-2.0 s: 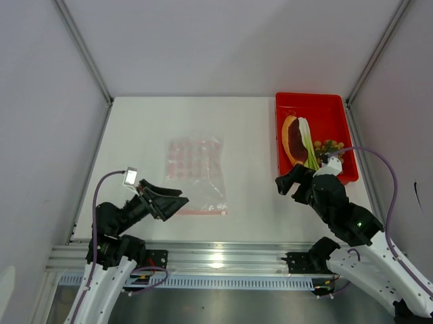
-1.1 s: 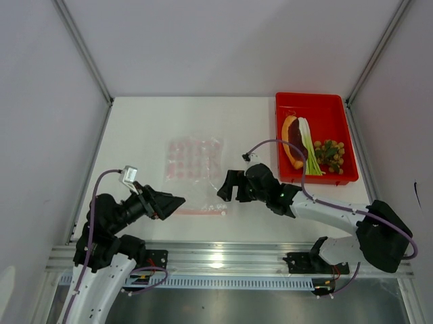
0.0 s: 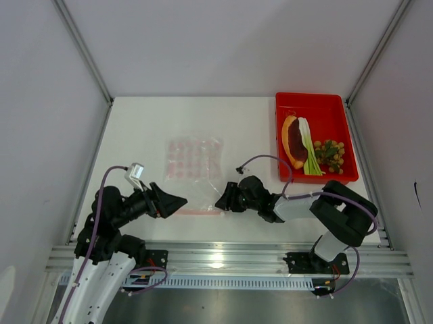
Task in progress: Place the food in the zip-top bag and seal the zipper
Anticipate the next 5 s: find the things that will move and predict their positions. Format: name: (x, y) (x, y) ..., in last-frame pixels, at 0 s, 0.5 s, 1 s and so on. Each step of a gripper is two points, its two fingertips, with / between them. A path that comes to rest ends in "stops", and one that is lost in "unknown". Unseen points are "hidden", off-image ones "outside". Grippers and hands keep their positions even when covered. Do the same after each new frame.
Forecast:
clear zip-top bag with pink dots: (195, 176) (192, 175) (203, 165) (233, 158) (240, 157) (242, 157) (242, 157) (242, 157) (244, 157) (224, 160) (201, 164)
robot's left gripper: (174, 197)/(186, 199) (174, 196)/(186, 199) (171, 194)/(181, 198) (188, 202)/(190, 201) (192, 196)/(194, 190) (199, 193)/(200, 184) (204, 182)/(204, 174) (208, 180)/(209, 173) (210, 171)/(210, 171) (201, 164)/(201, 164) (177, 165)/(177, 165)
robot's right gripper: (216, 204)/(223, 205) (217, 205)/(217, 205) (213, 185)/(213, 185) (225, 175)/(225, 175) (228, 167)/(228, 167) (227, 165)/(227, 165) (227, 166)/(227, 166) (227, 166)/(227, 166) (229, 169)/(229, 169) (234, 173)/(243, 178) (227, 184)/(244, 183)

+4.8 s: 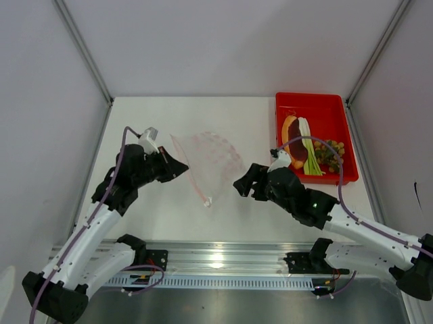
clear zip-top bag with pink dots: (210, 164) (184, 165) (183, 165) (176, 166) (180, 168) (195, 173) (197, 171) (200, 167) (207, 164) (210, 163) (210, 162)
robot's left gripper: (187, 167)/(187, 167) (173, 166)/(173, 166) (173, 171)/(173, 171) (173, 172)/(173, 172) (162, 164)/(162, 164) (194, 176)/(194, 176) (208, 167)/(208, 167) (215, 162)/(215, 162) (221, 157)/(221, 157) (225, 158)/(225, 158) (226, 158)/(226, 158)
robot's right gripper: (235, 183)/(251, 185) (207, 176)/(221, 172) (179, 171)/(190, 166) (179, 175)/(181, 174) (209, 165)/(209, 165) (223, 178)/(224, 178) (224, 174)/(242, 173) (271, 150)/(292, 155) (296, 150)/(311, 160) (298, 150)/(311, 161) (293, 153)/(303, 162)

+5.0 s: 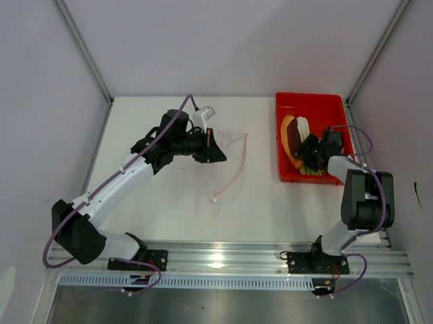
clear zip-top bag with pink dots: (210, 162) (210, 162) (210, 161) (208, 160) (206, 161) (206, 162) (210, 166) (214, 170) (218, 175) (222, 180) (223, 184)
dark red and orange meat slab: (293, 141) (292, 138) (286, 137) (273, 154) (262, 185) (258, 200) (252, 200) (245, 194) (237, 185) (225, 179) (218, 183)
robot's left gripper: (226, 158)/(226, 158) (226, 159)/(226, 159) (226, 160)/(226, 160) (221, 160)/(221, 160) (217, 163)/(217, 163) (218, 163)/(218, 163) (223, 167)/(223, 167) (226, 171)/(226, 171) (229, 177)/(229, 177) (234, 178)/(234, 178) (237, 180)/(237, 180)
robot's right gripper: (293, 153)/(303, 162) (299, 153)/(302, 155) (305, 147)/(307, 149) (290, 166)/(292, 167) (284, 205)/(286, 205) (280, 213)/(282, 214) (276, 213)/(278, 213) (265, 205)/(267, 205) (253, 194)/(255, 194) (241, 183)/(244, 184) (230, 179)/(235, 181)

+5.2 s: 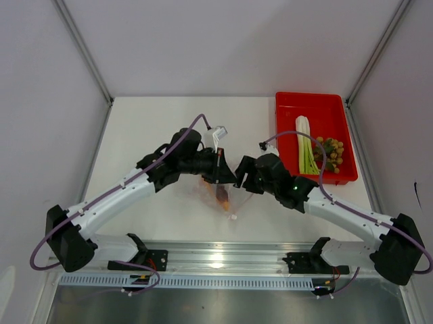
clear zip-top bag with pink dots: (223, 186) (220, 186) (218, 188) (218, 190) (219, 190) (219, 191) (219, 192) (217, 192) (213, 189) (213, 186) (216, 185)
celery stalk: (306, 146) (306, 146) (306, 146) (306, 146) (306, 146) (305, 145) (301, 144) (300, 122) (277, 178) (273, 226) (269, 233)
robot's left gripper: (236, 180)/(236, 180) (233, 180)/(233, 180) (231, 182)/(231, 182) (231, 188)/(231, 188) (235, 188)/(235, 188) (235, 190)/(235, 190) (234, 191)/(234, 191) (232, 191)/(232, 191) (226, 189)/(226, 189) (227, 185)/(227, 185) (229, 182)/(229, 182)
robot's right gripper: (228, 179)/(243, 183) (251, 178)/(262, 180) (299, 158)/(317, 166) (292, 146)/(313, 153) (293, 148)/(313, 153) (295, 152)/(310, 156) (301, 151)/(302, 151) (301, 121)/(301, 122) (266, 191)/(267, 191) (271, 230)/(271, 230) (268, 234)/(268, 234)

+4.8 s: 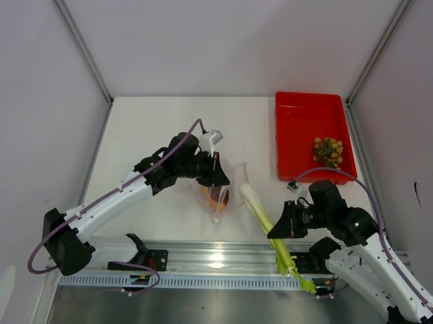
clear zip-top bag with pink dots: (216, 184) (216, 187) (217, 188) (220, 187) (220, 188) (219, 192) (217, 192) (216, 192) (219, 190) (224, 187) (226, 183)
dark red and orange meat slab: (216, 186) (215, 188) (215, 189) (217, 188) (217, 189) (217, 192) (215, 192) (215, 192) (216, 191) (219, 188) (224, 180)
celery stalk: (273, 234) (261, 230) (247, 217) (239, 203) (229, 202) (225, 208) (220, 209) (218, 208) (225, 204) (231, 195) (231, 184)
robot's left gripper: (229, 182)/(229, 182) (231, 183)/(231, 183) (233, 189)/(233, 189) (233, 191)/(233, 191) (231, 194)/(231, 194) (234, 195)/(234, 195) (234, 195)/(234, 195) (234, 195)/(234, 195) (235, 195)/(235, 195) (238, 195)/(238, 195) (235, 199)/(235, 199)
robot's right gripper: (269, 236)/(270, 236) (259, 232)/(259, 232) (241, 215)/(242, 216) (229, 196)/(230, 196) (225, 190)/(235, 190) (237, 205)/(248, 203) (237, 221)/(243, 220) (227, 220)/(235, 217) (231, 214)/(232, 214) (236, 206)/(236, 206) (227, 201)/(227, 201)

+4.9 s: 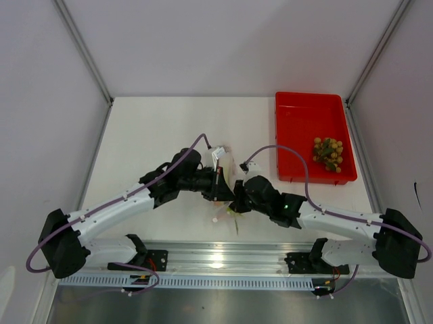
clear zip-top bag with pink dots: (226, 183) (231, 184) (233, 190) (234, 193) (237, 194) (245, 200) (233, 182) (225, 193) (225, 195) (220, 189) (224, 187)
dark red and orange meat slab: (223, 180) (228, 180) (227, 187) (229, 191) (233, 193) (250, 209) (231, 184) (231, 209) (226, 199) (224, 196) (230, 194)
celery stalk: (231, 184) (235, 187) (233, 197) (233, 200) (236, 202) (248, 215) (233, 194) (229, 204) (231, 205) (221, 205) (228, 200)
robot's left gripper: (236, 199)/(236, 199) (241, 201)/(241, 201) (242, 201)/(242, 201) (244, 199)/(244, 199) (243, 198)/(243, 198) (234, 191)/(234, 191) (214, 178)/(214, 178) (203, 177)/(203, 177) (214, 167)/(214, 167) (213, 184)/(213, 184) (196, 151)/(196, 151)
robot's right gripper: (227, 201)/(227, 200) (228, 197)/(234, 197) (239, 197)/(250, 196) (257, 205)/(266, 205) (259, 207)/(259, 207) (251, 183)/(251, 183) (249, 161)/(249, 161) (242, 164)/(242, 164) (228, 154)/(228, 154) (228, 179)/(228, 179) (222, 157)/(222, 157)

